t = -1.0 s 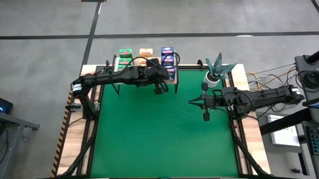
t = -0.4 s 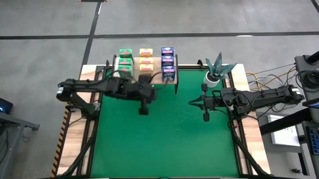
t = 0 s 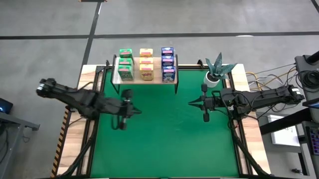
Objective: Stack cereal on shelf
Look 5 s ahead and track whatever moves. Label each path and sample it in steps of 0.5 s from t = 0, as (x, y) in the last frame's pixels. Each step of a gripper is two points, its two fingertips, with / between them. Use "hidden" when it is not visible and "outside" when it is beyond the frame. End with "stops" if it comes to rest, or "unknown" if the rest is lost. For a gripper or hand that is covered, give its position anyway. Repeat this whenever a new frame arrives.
robot's left gripper: (143, 112)/(143, 112) (125, 109)/(125, 109) (115, 104)/(115, 104) (116, 106)/(116, 106) (123, 110)/(123, 110) (124, 110)/(124, 110) (125, 111)/(125, 111) (126, 111)/(126, 111) (126, 103)/(126, 103) stops
robot's right gripper: (188, 103)/(188, 103) (188, 104)/(188, 104) (188, 104)/(187, 104) (191, 104)/(191, 104) (199, 103)/(199, 103) (205, 102)/(205, 101) (205, 102)/(205, 102) (201, 104)/(201, 104) (202, 98)/(202, 98) stops

